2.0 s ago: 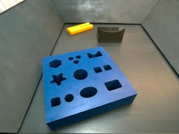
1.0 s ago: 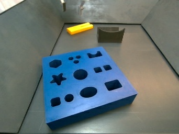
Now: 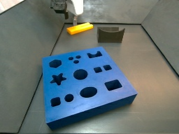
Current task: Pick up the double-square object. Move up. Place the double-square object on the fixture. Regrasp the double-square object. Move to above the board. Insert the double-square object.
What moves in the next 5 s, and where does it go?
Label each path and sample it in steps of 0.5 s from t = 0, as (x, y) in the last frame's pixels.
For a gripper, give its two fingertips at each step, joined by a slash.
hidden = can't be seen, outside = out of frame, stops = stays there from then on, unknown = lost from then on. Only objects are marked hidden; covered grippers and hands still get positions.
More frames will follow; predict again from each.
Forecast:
yellow double-square peg: (80, 29) (80, 29) (80, 29) (80, 29) (80, 29) (80, 29) (80, 29) (81, 28) (81, 29) (81, 27) (81, 23)
gripper: (75, 25)/(68, 20) (78, 27)/(71, 21) (78, 30)/(72, 24) (78, 31)/(71, 25) (78, 33)/(71, 26) (78, 34)/(72, 27) (76, 33)/(73, 29) (76, 32)/(73, 29) (77, 33)/(74, 30) (77, 32)/(74, 29) (77, 26)/(74, 23)

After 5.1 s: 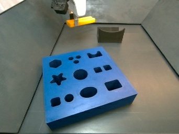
yellow double-square peg: (81, 22) (81, 17) (81, 11) (81, 4) (80, 0) (81, 0) (84, 1) (89, 3) (92, 4) (96, 5) (99, 7)
gripper: (76, 25)/(74, 22) (77, 20)/(74, 18) (76, 14)/(73, 12) (75, 6)/(72, 4) outside (82, 1)/outside (89, 2)/(81, 1) (94, 3)/(85, 3) (98, 5)/(89, 5) (102, 5)/(93, 6) (106, 5)/(96, 5)

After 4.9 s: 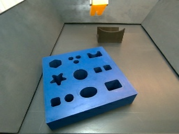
yellow double-square peg: (98, 7) (100, 10) (105, 10) (108, 11) (110, 18) (111, 27) (110, 30) stops
gripper: (105, 5)/(95, 5) (108, 5)/(98, 5) (112, 5)/(103, 5) (115, 5)/(106, 5) (116, 16)/(107, 16) (117, 25)/(109, 25) (120, 28)/(104, 27) (124, 19)/(105, 19) (127, 6)/(106, 6) outside outside

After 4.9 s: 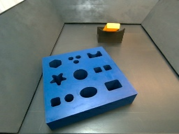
yellow double-square peg: (110, 30) (110, 30) (110, 30) (110, 30) (110, 30) (110, 30) (110, 30) (111, 30) (111, 30) (116, 23) (123, 12)
gripper: outside outside outside outside outside outside (126, 3)/(106, 2) (124, 15)/(105, 15) (122, 25)/(105, 25) (121, 23)/(112, 23) (129, 10)/(120, 10)

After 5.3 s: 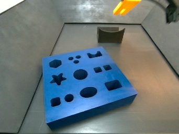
yellow double-square peg: (128, 4) (131, 0) hidden hidden (104, 0) (98, 0) (91, 0) (97, 4) (106, 12) (113, 21) (113, 26)
gripper: (135, 1)/(125, 0) outside outside outside outside outside outside outside outside (125, 3)/(110, 3) (123, 11)/(109, 11)

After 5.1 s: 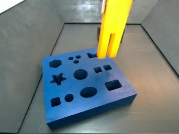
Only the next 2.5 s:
yellow double-square peg: (114, 27) (111, 35) (110, 40) (110, 44) (109, 44) (108, 44)
gripper: (122, 13)/(107, 14) (118, 24)/(104, 24) (117, 30)/(103, 31) (119, 32)/(106, 33) (113, 32)/(100, 33) (113, 32)/(100, 33)

